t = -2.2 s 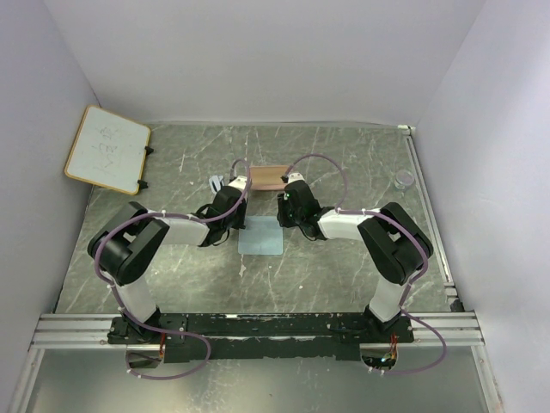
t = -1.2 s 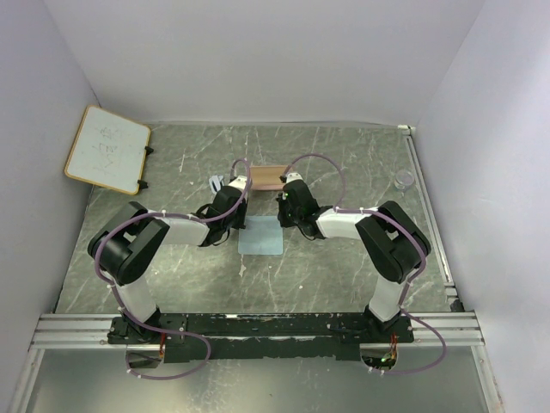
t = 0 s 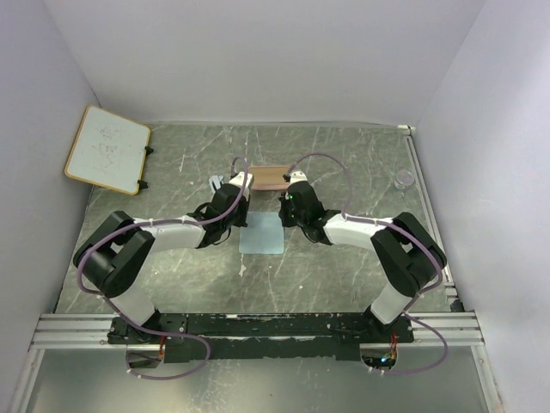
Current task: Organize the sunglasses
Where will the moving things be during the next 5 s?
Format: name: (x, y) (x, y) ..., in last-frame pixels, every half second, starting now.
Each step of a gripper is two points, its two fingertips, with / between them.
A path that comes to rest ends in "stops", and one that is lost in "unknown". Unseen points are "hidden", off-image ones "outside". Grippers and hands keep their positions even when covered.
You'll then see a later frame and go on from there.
robot's left gripper: (246, 211)/(246, 211) (244, 219)/(244, 219) (244, 220)/(244, 220) (244, 221)/(244, 221) (244, 221)/(244, 221) (241, 224)/(241, 224) (241, 225)/(241, 225) (243, 229)/(243, 229) stops
robot's right gripper: (280, 214)/(280, 214) (282, 222)/(283, 222) (283, 222)/(284, 222) (282, 215)/(283, 215) (283, 218)/(284, 218) (282, 222)/(282, 222) (281, 228)/(282, 228) (283, 231)/(283, 231) stops

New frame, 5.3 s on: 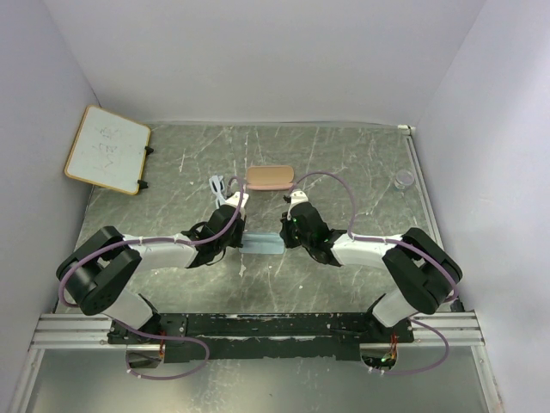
robot's left gripper: (241, 231)/(241, 231) (242, 231)/(242, 231) (242, 233)/(244, 234) (241, 231)/(245, 233) (245, 234)/(247, 234) (249, 231)/(249, 231) (252, 232)/(252, 232) (253, 237)/(253, 237) stops
robot's right gripper: (281, 234)/(282, 233) (281, 233)/(282, 233) (282, 236)/(283, 236) (282, 236)/(285, 235) (280, 235)/(282, 234) (276, 233)/(277, 233) (269, 235)/(270, 234) (265, 238)/(266, 238) (264, 241)/(265, 240) (266, 246)/(268, 245) (263, 241)/(265, 241)

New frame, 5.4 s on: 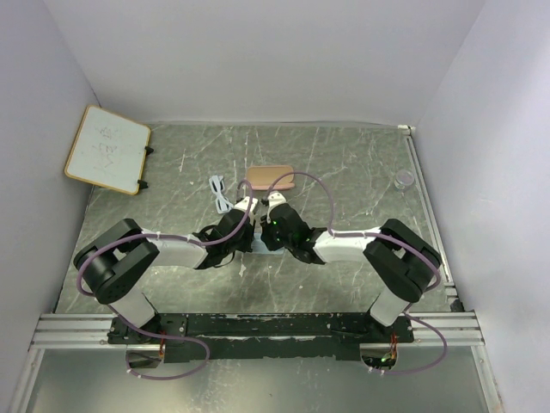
robot's left gripper: (253, 237)/(253, 237) (253, 237)/(253, 237) (253, 237)/(253, 237) (253, 237)/(253, 237) (254, 235)/(254, 235) (253, 243)/(253, 243) (246, 238)/(249, 239) (236, 233)/(248, 235) (236, 239)/(245, 240) (236, 243)/(244, 244) (239, 246)/(248, 247)
robot's right gripper: (262, 238)/(263, 237) (261, 240)/(262, 239) (262, 246)/(263, 246) (265, 244)/(266, 243) (272, 241)/(273, 240) (272, 241)/(273, 240) (273, 238)/(275, 237) (274, 237)/(282, 234) stops

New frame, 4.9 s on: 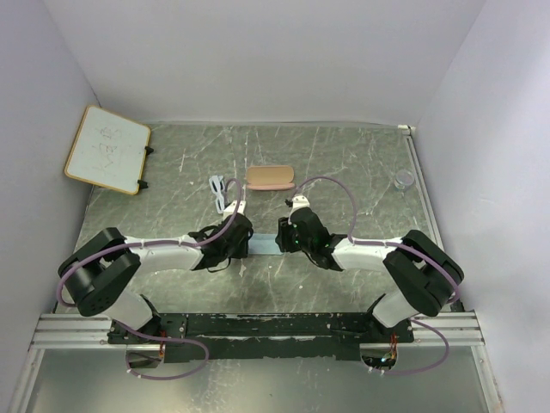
robot's right gripper: (277, 239)/(285, 237) (277, 240)/(284, 238) (277, 240)/(284, 238) (277, 240)/(285, 237) (277, 240)/(285, 237) (277, 240)/(285, 238) (281, 241)/(287, 240) (280, 247)/(286, 246) (279, 250)/(284, 249) stops

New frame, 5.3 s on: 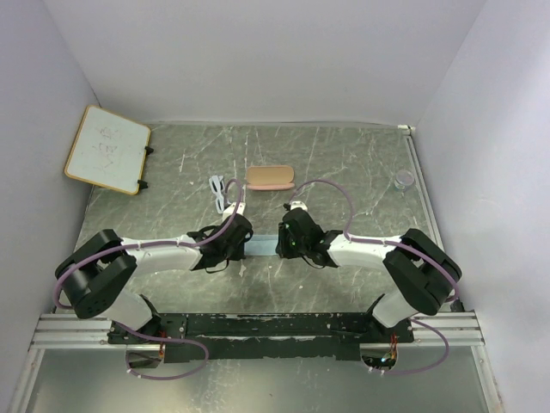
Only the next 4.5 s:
light blue cleaning cloth: (262, 245) (262, 245) (262, 245) (262, 245) (262, 245) (262, 242) (263, 230) (265, 207) (267, 193) (269, 183)
robot's left gripper: (241, 249)/(241, 249) (241, 249)/(241, 249) (241, 249)/(241, 249) (242, 249)/(242, 249) (243, 246)/(243, 246) (244, 240)/(244, 240) (249, 226)/(249, 226) (249, 203)/(249, 203) (253, 187)/(253, 187) (254, 180)/(254, 180)
robot's right gripper: (277, 250)/(281, 250) (277, 251)/(281, 251) (277, 251)/(279, 251) (278, 252)/(278, 251) (278, 248)/(278, 248) (277, 240)/(277, 240) (275, 226)/(275, 225) (280, 201)/(280, 201) (281, 184)/(282, 184) (283, 178)/(283, 178)

